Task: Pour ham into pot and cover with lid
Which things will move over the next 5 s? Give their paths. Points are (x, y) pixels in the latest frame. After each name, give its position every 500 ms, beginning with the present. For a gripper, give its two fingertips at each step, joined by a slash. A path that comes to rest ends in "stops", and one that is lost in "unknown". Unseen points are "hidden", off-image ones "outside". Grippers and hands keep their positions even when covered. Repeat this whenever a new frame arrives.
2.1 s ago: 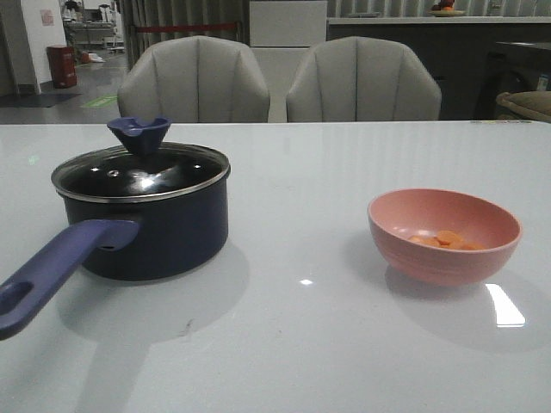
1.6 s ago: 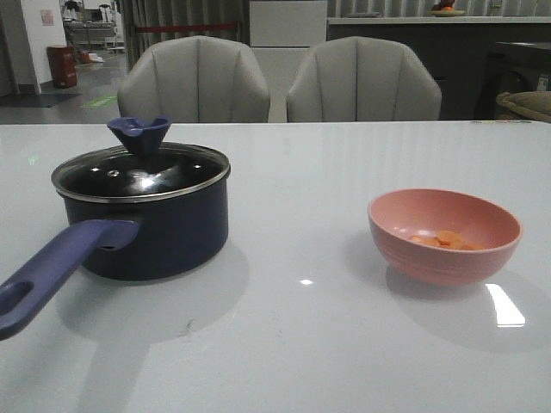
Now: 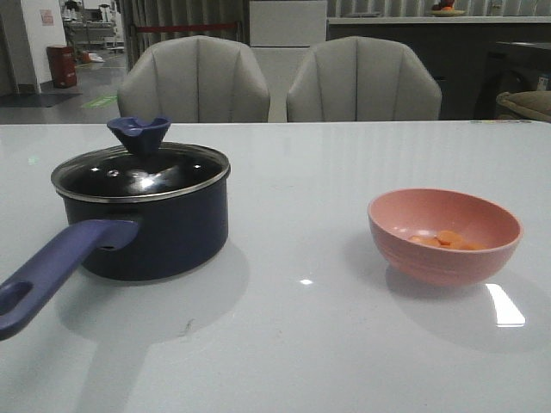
glass lid with blue knob: (140, 167) (140, 167) (140, 167) (140, 167) (140, 167) (140, 167) (138, 157) (68, 128) (9, 132) hidden (7, 248)
robot's left gripper: outside outside outside (103, 46)/(166, 41) (155, 103)/(211, 104) (151, 130)/(204, 130) (159, 120)/(199, 120) (53, 20)/(101, 25) outside outside outside

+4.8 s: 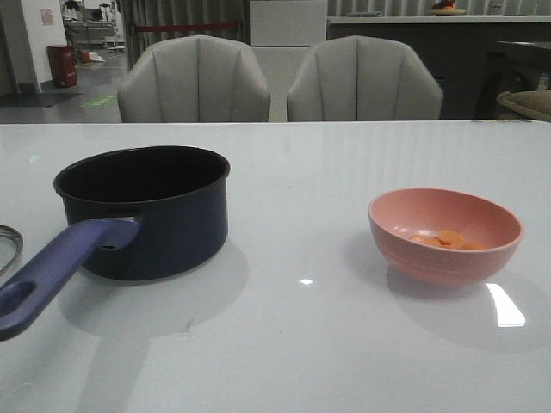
pink bowl: (444, 236) (444, 236) (444, 236) (444, 236) (444, 236) (444, 236) (444, 236) (444, 236) (444, 236) (444, 233) (382, 155)
orange ham slices: (447, 243) (447, 243) (447, 243) (447, 243) (447, 243) (447, 243) (447, 243) (447, 243) (447, 243) (446, 240) (385, 162)
robot's right gripper: outside outside outside outside outside outside outside outside (489, 204)/(546, 211) (492, 235)/(513, 237) (441, 157)/(459, 158)

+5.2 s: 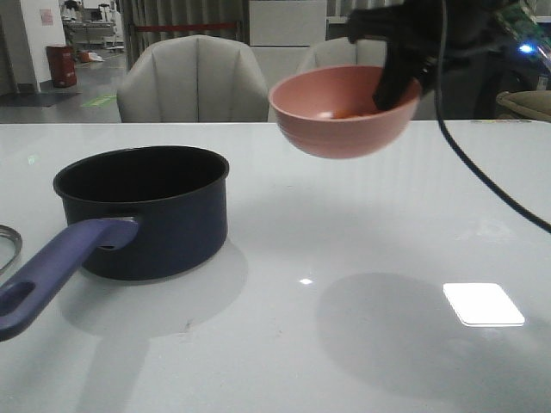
pink bowl: (344, 110) (230, 68) (172, 61) (151, 79) (131, 96) (143, 79) (251, 85) (387, 156) (405, 217) (407, 230) (406, 231)
orange ham slices: (349, 116) (229, 86) hidden hidden hidden hidden hidden hidden hidden hidden hidden
robot's right gripper: (385, 106)/(401, 106) (237, 51)/(253, 52) (218, 55)/(233, 55) (155, 83)/(165, 68) (136, 61)/(143, 41) (166, 59)/(183, 57) (304, 52)/(319, 50) (433, 142)/(449, 142) (434, 206)/(450, 206) (436, 172)/(479, 170) (530, 34)/outside

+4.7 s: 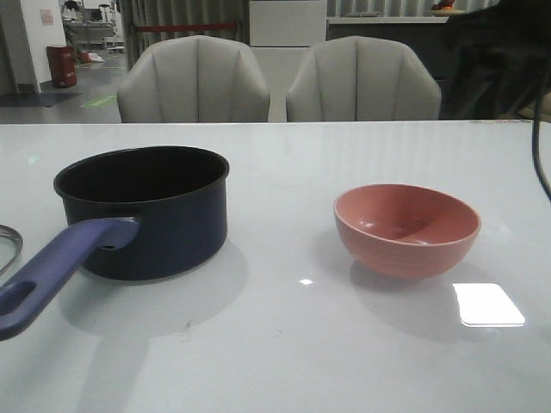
glass lid with blue knob: (7, 248) (7, 248) (7, 248) (7, 248) (7, 248) (7, 248) (7, 248) (7, 248) (7, 241) (8, 216) (39, 137)
robot's left gripper: outside outside outside outside outside outside outside outside outside outside (47, 90)/(88, 83)
robot's right gripper: (458, 101)/(506, 98) outside outside outside stops

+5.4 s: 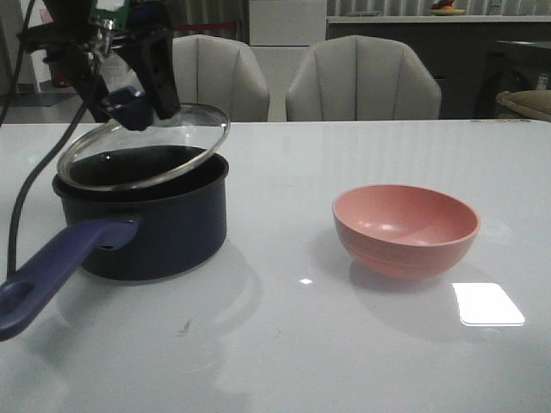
glass lid with blue knob: (143, 144) (140, 153) (136, 162) (134, 167) stops
robot's left gripper: (157, 107)/(194, 101) (153, 124)/(190, 122) (157, 136)/(198, 134) (158, 102)/(203, 99) outside outside outside outside outside outside outside

